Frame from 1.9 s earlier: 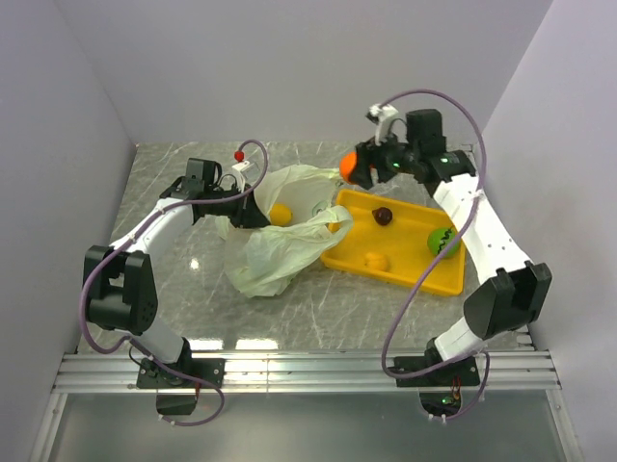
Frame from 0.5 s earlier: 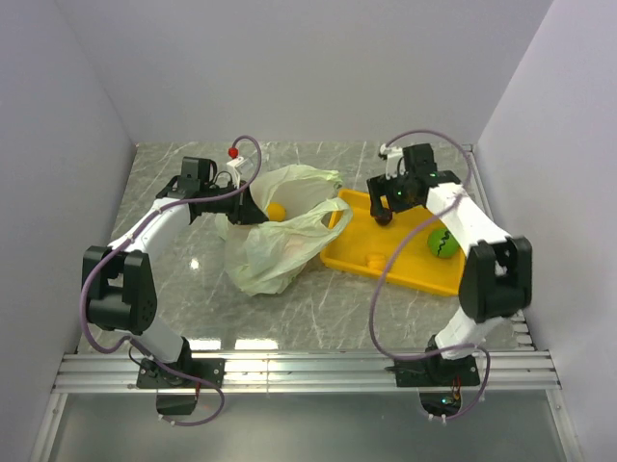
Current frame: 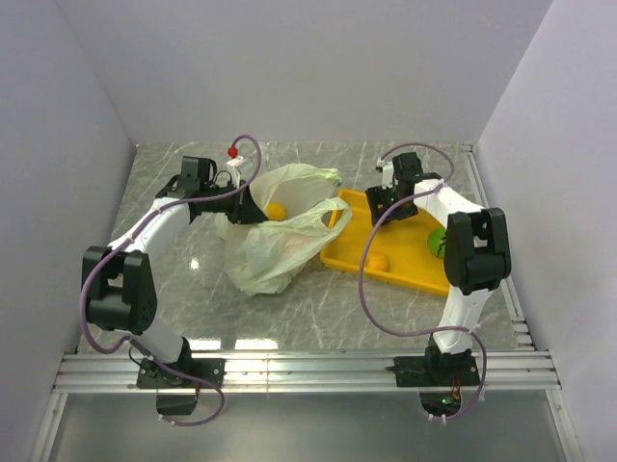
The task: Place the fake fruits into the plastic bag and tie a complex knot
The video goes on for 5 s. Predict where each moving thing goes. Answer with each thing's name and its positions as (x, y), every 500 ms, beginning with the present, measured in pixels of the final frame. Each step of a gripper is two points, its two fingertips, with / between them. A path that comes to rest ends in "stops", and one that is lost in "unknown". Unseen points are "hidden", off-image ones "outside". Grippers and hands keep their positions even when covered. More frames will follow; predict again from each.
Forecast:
dark purple fruit: hidden (380, 210) (336, 211) (291, 212) hidden hidden hidden hidden hidden hidden hidden
small yellow-orange fruit: (377, 261) (377, 261) (377, 261) (377, 261) (378, 261) (380, 260) (382, 260) (369, 195) (311, 169) hidden hidden
robot's right gripper: (374, 225)/(397, 219) (374, 218)/(389, 215) (334, 169)/(347, 160) (301, 206)/(318, 186) (372, 231)/(391, 215) (371, 261)/(394, 254) (371, 266)/(386, 264) (376, 160)/(392, 157) (289, 233)/(304, 218) (329, 188)/(348, 177) (420, 224)/(450, 218)

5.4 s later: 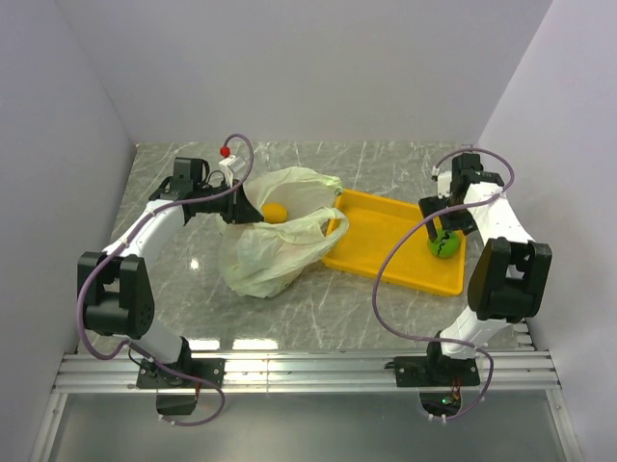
pale green plastic bag: (279, 230) (279, 230) (279, 230) (278, 232) (278, 232) (278, 232) (278, 230) (267, 223) stops
yellow tray: (396, 242) (396, 242) (396, 242) (396, 242) (396, 242) (396, 242) (398, 240) (418, 221) (433, 216) (438, 216) (438, 216)
green toy watermelon: (443, 243) (438, 243) (398, 174) (302, 193) (284, 214) (289, 218) hidden (262, 197) (262, 197) (262, 197) hidden
robot's left gripper: (264, 219)/(264, 219) (264, 219)/(264, 219) (264, 219)/(264, 219) (264, 212)/(264, 212) (263, 209)/(263, 209) (262, 209)/(262, 209) (262, 207)/(262, 207) (261, 206)/(261, 206) (261, 206)/(261, 206) (263, 211)/(263, 211) (263, 211)/(263, 211)
robot's right gripper: (432, 241)/(463, 234) (426, 246)/(451, 242) (404, 180)/(428, 176) (293, 203)/(307, 189) (277, 214)/(296, 197) (376, 173)/(401, 160) (393, 212)/(408, 200) (437, 204)/(439, 203) (440, 186)/(464, 177) (320, 148)/(337, 142) (301, 174)/(314, 171)

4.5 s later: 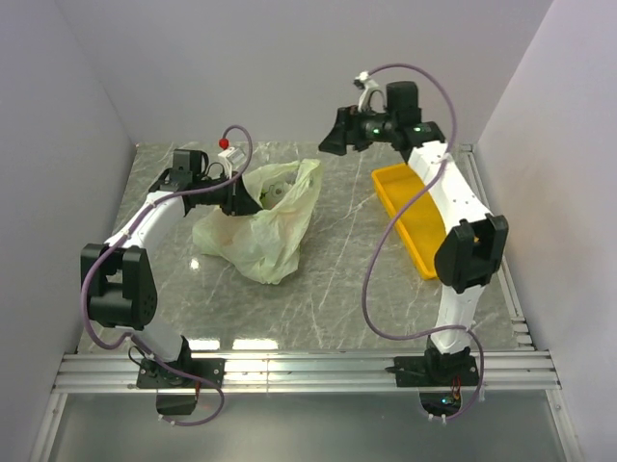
pale green plastic bag: (263, 220) (263, 220) (260, 217) (258, 220) (265, 222) (271, 231) (273, 234) (281, 212) (293, 204) (295, 208) (294, 224)
fake orange: hidden (278, 209) hidden (281, 214) (286, 218) hidden hidden hidden (301, 189) (307, 192) (306, 214)
green toy watermelon: (262, 197) hidden (258, 195) (274, 195) (275, 195) hidden hidden hidden (264, 193) (258, 211) (252, 245)
orange toy pineapple: hidden hidden hidden hidden hidden hidden hidden hidden (297, 206) (292, 208) (288, 243)
robot's left gripper: (263, 211)/(263, 211) (263, 211)/(263, 211) (258, 203)/(262, 206) (249, 140)/(266, 153) (286, 142)/(300, 159) (311, 153)/(326, 176) (322, 157)/(332, 172) (315, 143)/(315, 143) (249, 128)/(249, 128) (251, 193)/(253, 194) (250, 160)/(250, 160)
robot's right gripper: (319, 148)/(337, 142) (301, 174)/(314, 171) (296, 167)/(296, 167) (297, 191)/(297, 191) (312, 218)/(312, 218) (318, 232)/(318, 232) (324, 232)/(324, 232) (343, 210)/(343, 210) (361, 175)/(361, 175) (360, 197)/(360, 197) (359, 180)/(359, 180)

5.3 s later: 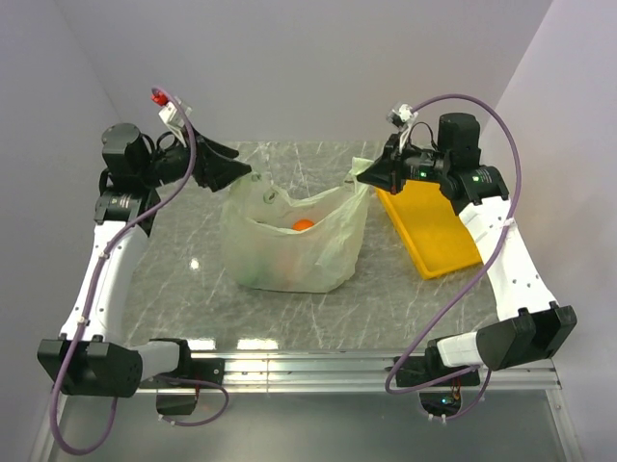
robot's left gripper: (238, 153)/(251, 166) (299, 151)/(305, 181) (329, 179)/(329, 189) (338, 181)/(338, 191) (344, 187)/(344, 187) (343, 189)/(343, 189) (345, 179)/(345, 179) (326, 157)/(329, 180) (340, 171)/(340, 192) (347, 171)/(347, 171) (348, 170)/(348, 170)
robot's right gripper: (357, 176)/(357, 176) (349, 183)/(349, 183) (345, 187)/(345, 187) (342, 189)/(342, 189) (342, 189)/(342, 189) (350, 205)/(359, 182) (338, 203)/(340, 190) (333, 198)/(333, 198) (333, 199)/(333, 199) (331, 227)/(341, 210) (321, 208)/(331, 193)

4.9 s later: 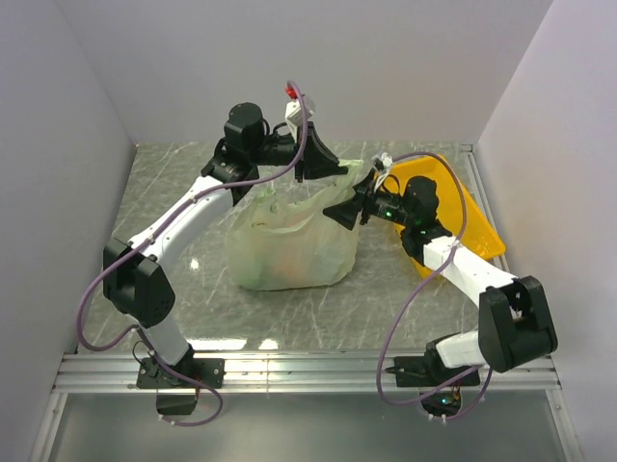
robot's left gripper: (348, 169)/(348, 169) (346, 162)/(346, 162) (284, 138)/(295, 154) (295, 166)/(298, 199) (331, 189)/(320, 222) (329, 212)/(326, 223) (285, 264)/(285, 264) (276, 293)/(276, 293) (276, 290)/(276, 290) (286, 266)/(286, 266) (287, 220)/(287, 220)
robot's right gripper: (323, 209)/(333, 196) (317, 201)/(317, 201) (322, 222)/(322, 222) (323, 231)/(323, 231) (322, 226)/(322, 226) (322, 225)/(322, 225) (332, 229)/(332, 229) (330, 234)/(330, 234) (329, 237)/(329, 237) (344, 197)/(358, 192) (305, 206)/(314, 197)

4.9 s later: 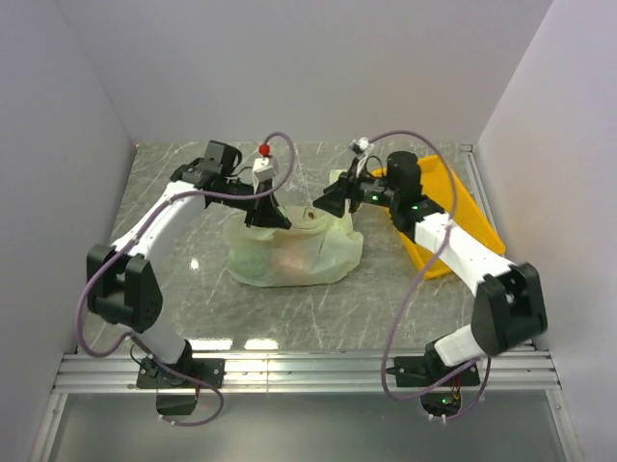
pale green plastic bag: (296, 244) (294, 242) (290, 242) (292, 244) (293, 244) (295, 246) (295, 246) (295, 246) (295, 250) stops
orange toy pineapple: (292, 260) (292, 260) (291, 265) (290, 271) stops
robot's left gripper: (291, 227)/(291, 227) (282, 196)/(282, 196) (279, 187)/(279, 187) (233, 177)/(255, 181) (244, 208)/(257, 232) (268, 224)/(268, 224) (268, 226)/(268, 226) (270, 224)/(270, 224) (278, 232)/(278, 232) (293, 238)/(293, 238) (297, 234)/(297, 234)
robot's right gripper: (313, 202)/(323, 191) (283, 221)/(290, 210) (282, 235)/(283, 233) (286, 246)/(286, 246) (286, 247)/(286, 247) (286, 248)/(288, 246) (333, 200)/(344, 191) (334, 221)/(344, 218) (322, 222)/(322, 222) (305, 238)/(306, 236) (300, 242)/(303, 230)

